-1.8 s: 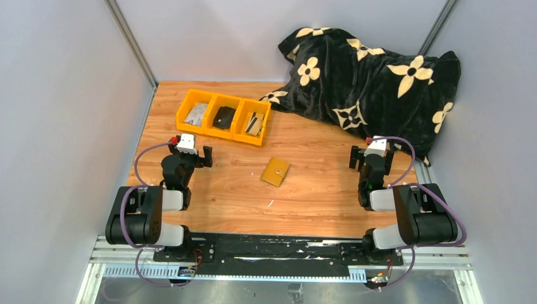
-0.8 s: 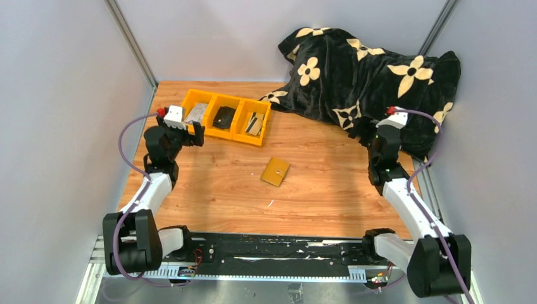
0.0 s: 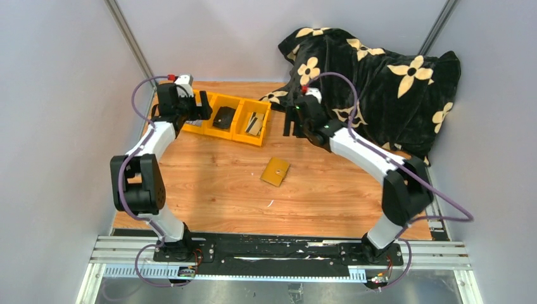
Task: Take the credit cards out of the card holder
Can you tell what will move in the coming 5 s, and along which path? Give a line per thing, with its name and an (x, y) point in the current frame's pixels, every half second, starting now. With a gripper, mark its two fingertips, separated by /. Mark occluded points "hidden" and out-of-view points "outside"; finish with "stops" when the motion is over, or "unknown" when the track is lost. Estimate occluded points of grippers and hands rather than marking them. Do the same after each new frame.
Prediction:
yellow three-compartment bin: (223, 117) (223, 117) (223, 117) (235, 133) (260, 144) (263, 146) stops
mustard leather card holder: (275, 171) (275, 171) (275, 171) (275, 172) (277, 180) (276, 183) (276, 183) (276, 184) (275, 185) (271, 196) (270, 205)
robot's left gripper: (191, 109)/(211, 109) (192, 111)/(212, 112) (179, 120)/(202, 124) (178, 132)/(201, 137) (180, 135)/(202, 141) (183, 135)/(205, 141) (184, 138)/(206, 145) (185, 137)/(206, 144) (181, 139)/(203, 146) stops
robot's right gripper: (286, 128)/(305, 129) (258, 123)/(273, 122) (262, 125)/(268, 124) (280, 137)/(283, 136) (306, 149)/(309, 149) (309, 147)/(311, 147) (305, 143)/(325, 141) (274, 181)/(294, 174) (257, 184)/(275, 175) (258, 199)/(274, 189) (260, 213)/(278, 200)

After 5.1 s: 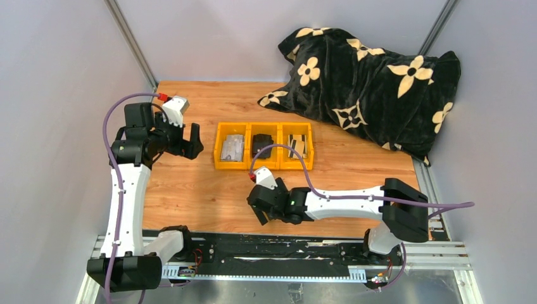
mustard leather card holder: (269, 207) (269, 207) (270, 205) (270, 204) (269, 202) (268, 199) (263, 194) (249, 175) (236, 156) (229, 151) (221, 146)
robot's left gripper: (180, 138)/(203, 146) (180, 138)/(203, 146) (179, 138)/(202, 147) (181, 138)/(204, 147) (181, 139)/(204, 147) (181, 140)/(204, 148) (182, 140)/(205, 148) (199, 147)/(218, 155) (219, 157)/(228, 167) (224, 161)/(225, 163) (217, 157)/(218, 157)
robot's right gripper: (261, 212)/(279, 201) (274, 217)/(289, 209) (283, 207)/(294, 203) (276, 204)/(297, 198) (263, 208)/(284, 202) (267, 199)/(280, 198) (271, 196)/(271, 196) (255, 174)/(256, 174) (244, 155)/(244, 155) (238, 152)/(238, 152) (232, 153)/(250, 149)

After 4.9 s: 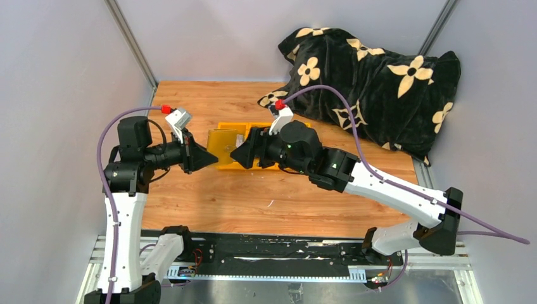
mustard leather card holder: (222, 146) (218, 147) (216, 148) (217, 152) (219, 153) (223, 157) (225, 160) (224, 163) (228, 168) (237, 172) (243, 175)
robot's left gripper: (217, 157)/(217, 157) (213, 157)/(213, 157) (212, 159)/(212, 159) (212, 161)/(212, 162) (214, 163)/(215, 163) (219, 170)/(219, 170) (220, 171)/(220, 172) (220, 172)/(220, 173) (213, 158)/(224, 180) (212, 162)/(224, 185) (208, 166)/(223, 188)
robot's right gripper: (232, 153)/(249, 149) (218, 152)/(234, 149) (222, 148)/(228, 147) (232, 152)/(232, 152) (241, 152)/(253, 149) (234, 166)/(242, 159) (245, 160)/(251, 154) (237, 164)/(241, 159) (242, 166)/(242, 166) (243, 157)/(243, 157) (240, 149)/(240, 149)

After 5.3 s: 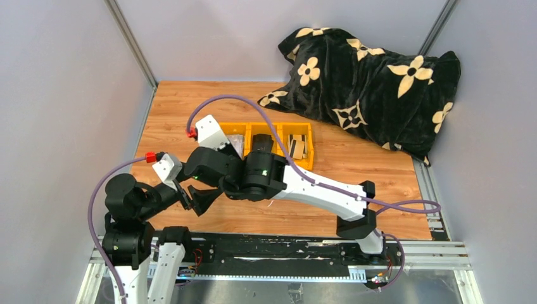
mustard leather card holder: hidden (213, 182) (212, 174) (220, 160) (221, 150) (221, 151) (220, 150) (218, 148) (223, 159) (228, 171) (231, 172)
robot's left gripper: (205, 167)/(223, 188) (199, 160)/(216, 172) (208, 164)/(209, 165) (215, 157)/(215, 157) (216, 148)/(216, 148) (215, 150)/(215, 150) (215, 150)/(215, 150) (214, 151)/(214, 151) (216, 157)/(216, 157) (208, 156)/(218, 175) (207, 169)/(221, 191)
robot's right gripper: (224, 158)/(224, 158) (214, 160)/(214, 160) (222, 163)/(222, 163) (241, 176)/(258, 162) (258, 176)/(271, 160) (238, 179)/(248, 164) (239, 175)/(247, 162) (235, 167)/(244, 155) (231, 161)/(237, 148) (231, 152)/(232, 152) (232, 157)/(232, 157)

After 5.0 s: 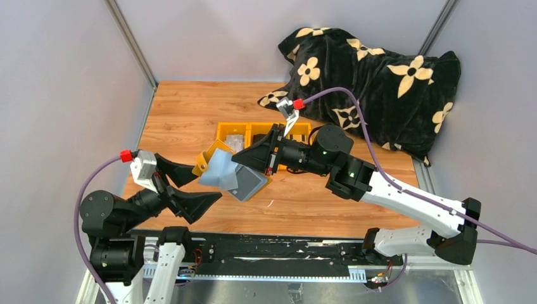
mustard leather card holder: (232, 171) (221, 175) (218, 176) (221, 174) (223, 172) (222, 172) (227, 187) (238, 220) (243, 232) stops
robot's left gripper: (207, 168)/(221, 190) (209, 172)/(212, 176) (213, 177)/(213, 177) (215, 173)/(215, 173) (215, 173)/(215, 173) (215, 174)/(215, 174) (215, 173)/(215, 173) (209, 166)/(219, 187) (206, 171)/(218, 187) (192, 155)/(210, 168) (181, 154)/(204, 164)
robot's right gripper: (232, 156)/(232, 156) (216, 164)/(216, 164) (240, 182)/(242, 170) (252, 194)/(252, 185) (250, 194)/(250, 183) (245, 185)/(247, 176) (238, 184)/(241, 173) (230, 178)/(232, 176) (235, 182)/(242, 175) (240, 220)/(258, 202) (239, 225)/(258, 208)

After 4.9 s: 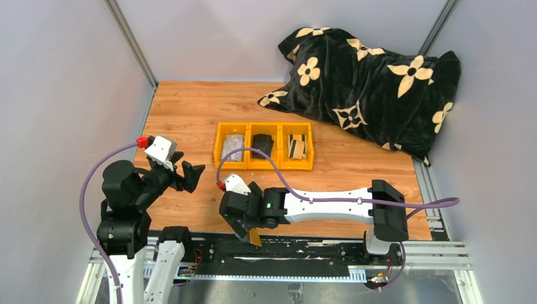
mustard leather card holder: (245, 229) (245, 229) (244, 229) (245, 226) (239, 214) (234, 201) (229, 194) (222, 192) stops
robot's left gripper: (183, 153)/(205, 164) (179, 154)/(202, 163) (179, 154)/(201, 163) (183, 157)/(204, 168) (196, 168)/(214, 189) (202, 173)/(218, 199) (202, 183)/(220, 214) (199, 178)/(218, 209) stops
robot's right gripper: (240, 225)/(258, 208) (232, 223)/(251, 206) (237, 225)/(254, 209) (249, 223)/(255, 218) (249, 218)/(249, 217) (236, 192)/(236, 191) (234, 186)/(234, 186) (225, 181)/(225, 181) (226, 183)/(226, 183) stops

